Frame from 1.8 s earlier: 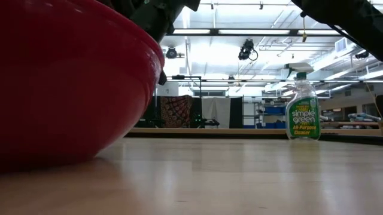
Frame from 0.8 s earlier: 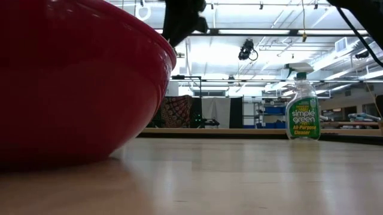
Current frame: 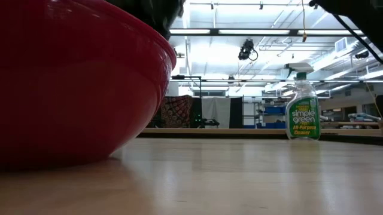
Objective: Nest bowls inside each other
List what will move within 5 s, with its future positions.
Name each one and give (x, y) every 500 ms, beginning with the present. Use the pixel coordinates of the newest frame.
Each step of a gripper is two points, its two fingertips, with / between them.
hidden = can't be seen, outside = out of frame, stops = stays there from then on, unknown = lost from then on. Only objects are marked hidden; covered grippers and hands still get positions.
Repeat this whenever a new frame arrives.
robot's left gripper: outside outside outside outside (73, 14)/(70, 1) (78, 19)/(78, 8) (77, 32)/(78, 21) outside outside (137, 36)/(137, 28) (123, 37)/(123, 30)
robot's right gripper: (110, 80)/(119, 86) (142, 45)/(149, 51) (158, 49)/(162, 54) (199, 46)/(202, 52) (245, 49)/(247, 57) (268, 61)/(270, 69) (279, 68)/(279, 77) (280, 55)/(279, 63) (296, 12)/(291, 21) (303, 13)/(299, 19) (303, 20)/(302, 23)

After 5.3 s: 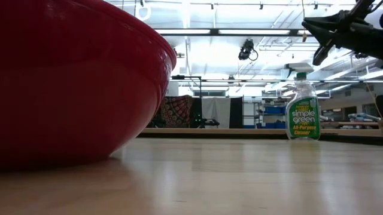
robot's left gripper: (115, 52)/(116, 44) (117, 67)/(117, 59) (113, 83)/(113, 77) (109, 99)/(110, 93) (109, 99)/(110, 92) (109, 99)/(110, 93) (109, 99)/(110, 93) (109, 99)/(110, 93) (109, 77)/(109, 69) (109, 74)/(108, 67) (106, 64)/(105, 56)
robot's right gripper: (303, 21)/(302, 23) (300, 28)/(299, 30) (297, 36)/(296, 38) (296, 36)/(295, 38) (296, 33)/(295, 35) (312, 5)/(310, 7) outside (312, 37)/(310, 40) (310, 48)/(309, 51) stops

